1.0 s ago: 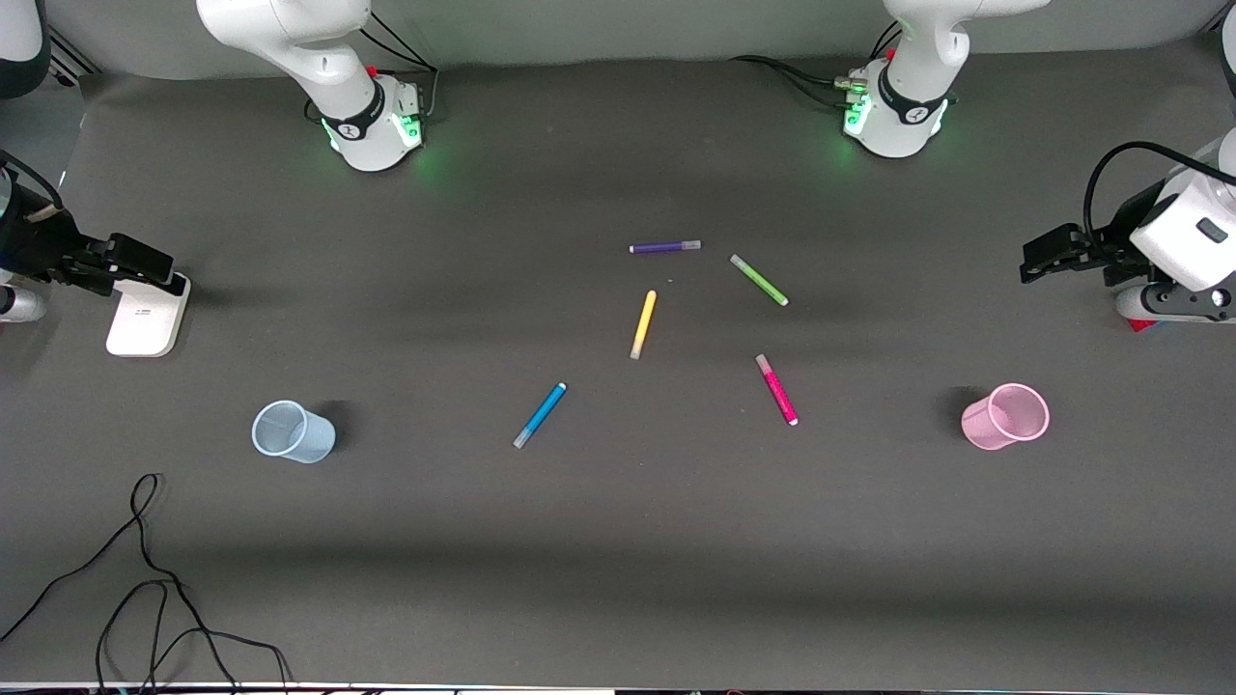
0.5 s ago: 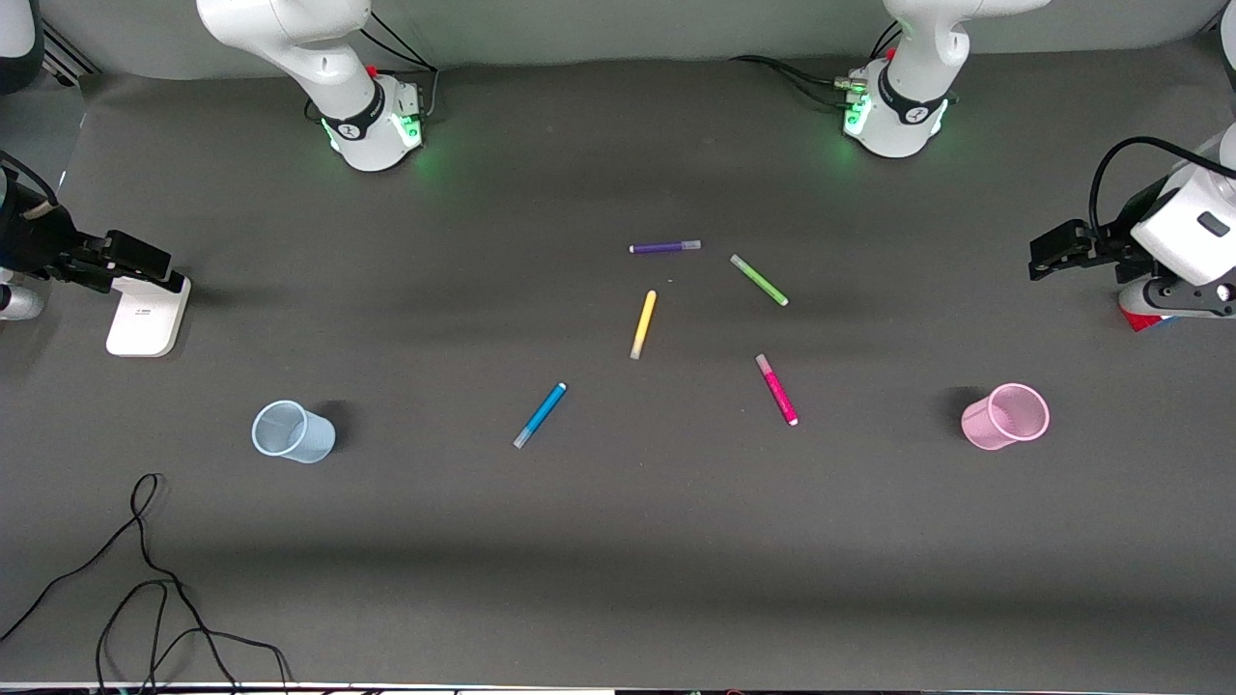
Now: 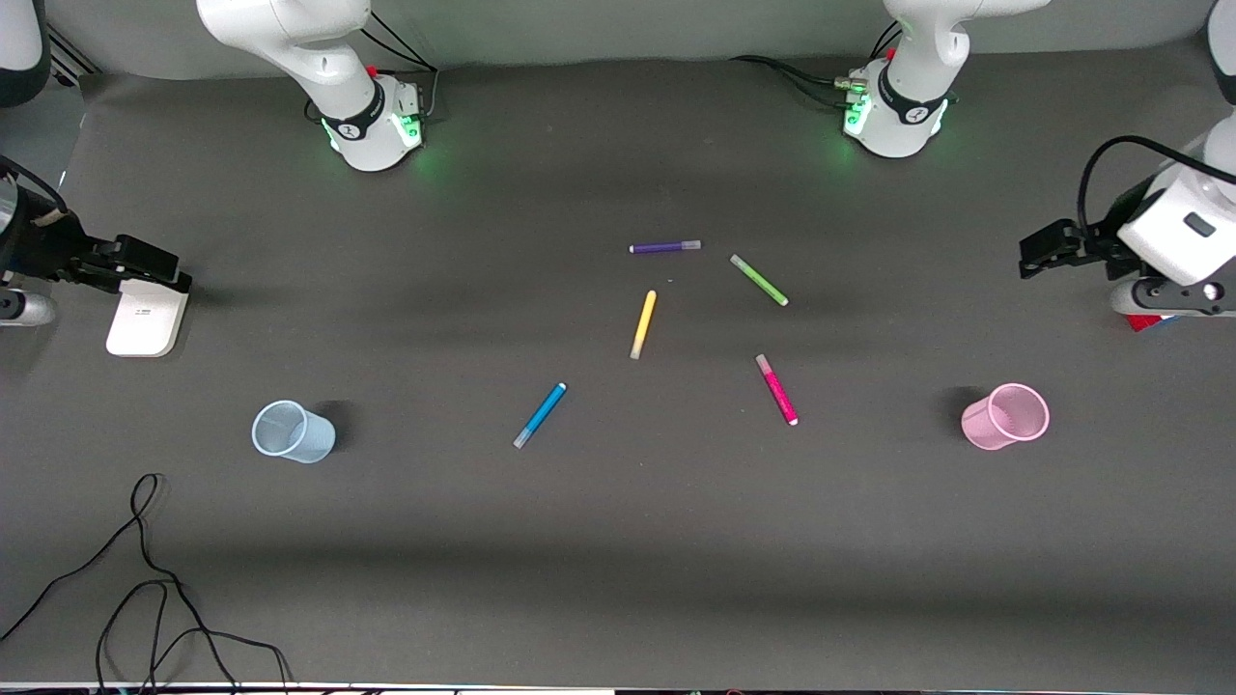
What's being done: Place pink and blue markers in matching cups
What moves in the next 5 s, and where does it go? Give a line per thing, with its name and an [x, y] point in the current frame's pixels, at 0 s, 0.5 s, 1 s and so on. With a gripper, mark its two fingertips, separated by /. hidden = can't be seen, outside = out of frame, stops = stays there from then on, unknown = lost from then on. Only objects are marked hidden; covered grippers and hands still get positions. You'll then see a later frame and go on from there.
blue marker: [541, 415] [541, 415] [541, 415] [541, 415] [541, 415] [541, 415] [540, 415] [536, 414] [532, 414] [486, 404] [381, 382]
robot's left gripper: [1025, 272]/[1104, 273] [929, 261]/[1004, 248] [818, 272]/[882, 247] [775, 292]/[833, 268] [763, 334]/[815, 313] [753, 366]/[801, 349] [750, 379]/[796, 362] [753, 382]/[795, 367] [769, 379]/[778, 375] [789, 388]/[797, 385] [881, 363]/[891, 360]
robot's right gripper: [122, 287]/[187, 287] [223, 290]/[282, 302] [392, 322]/[443, 353] [482, 356]/[516, 399] [528, 360]/[556, 401] [532, 367]/[559, 408] [538, 374]/[561, 409] [547, 384]/[557, 398] [547, 384]/[557, 398] [532, 403]/[538, 411] [390, 352]/[396, 364]

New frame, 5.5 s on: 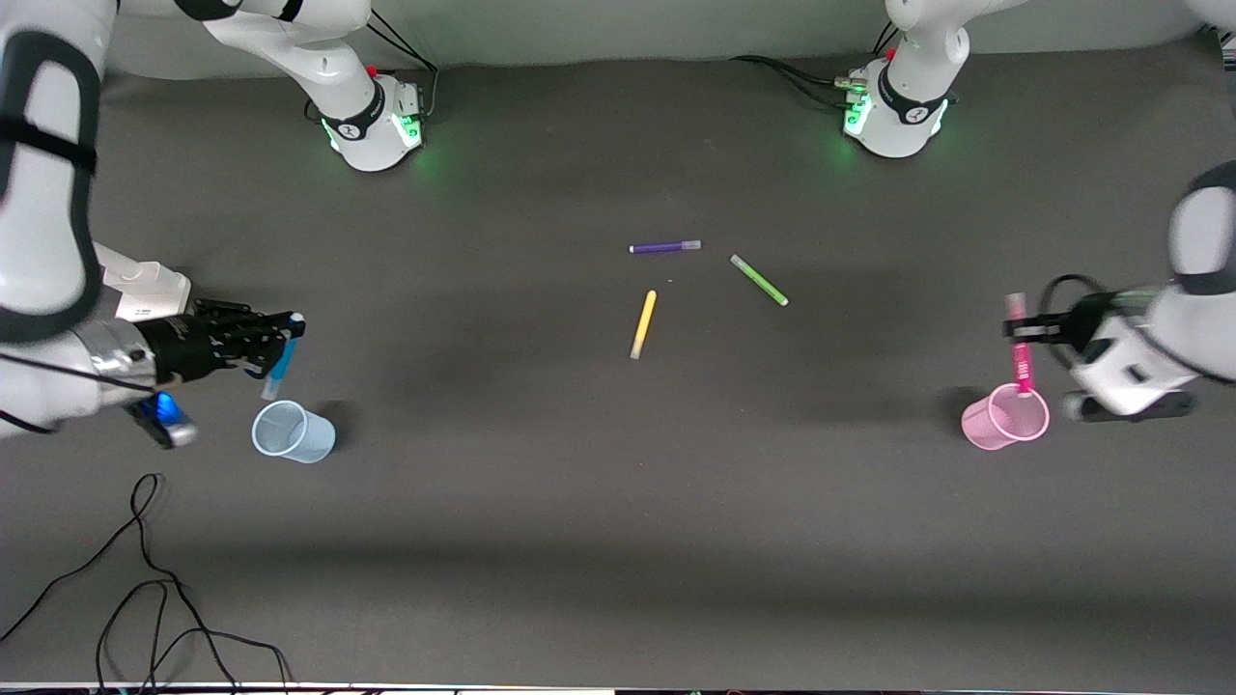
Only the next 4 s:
blue marker: [282, 361] [279, 373] [272, 393] [290, 421] stops
pink marker: [1020, 344] [1080, 331] [1070, 347] [1044, 364] [1025, 378] [1013, 396] [1006, 409] stops
robot's left gripper: [1012, 328]/[1024, 327] [1080, 311]/[1092, 312] [1070, 328]/[1082, 329] [1034, 351]/[1046, 351] [1020, 362]/[1031, 362] [1010, 371]/[1033, 372] [1021, 379]/[1084, 381] [1078, 345]/[1152, 348] [1066, 306]/[1146, 311]
robot's right gripper: [295, 320]/[304, 327] [290, 337]/[297, 342] [271, 360]/[277, 365] [268, 365]/[287, 379] [199, 355]/[238, 379] [120, 314]/[169, 329] [136, 296]/[197, 302] [168, 286]/[236, 283] [138, 280]/[205, 280]

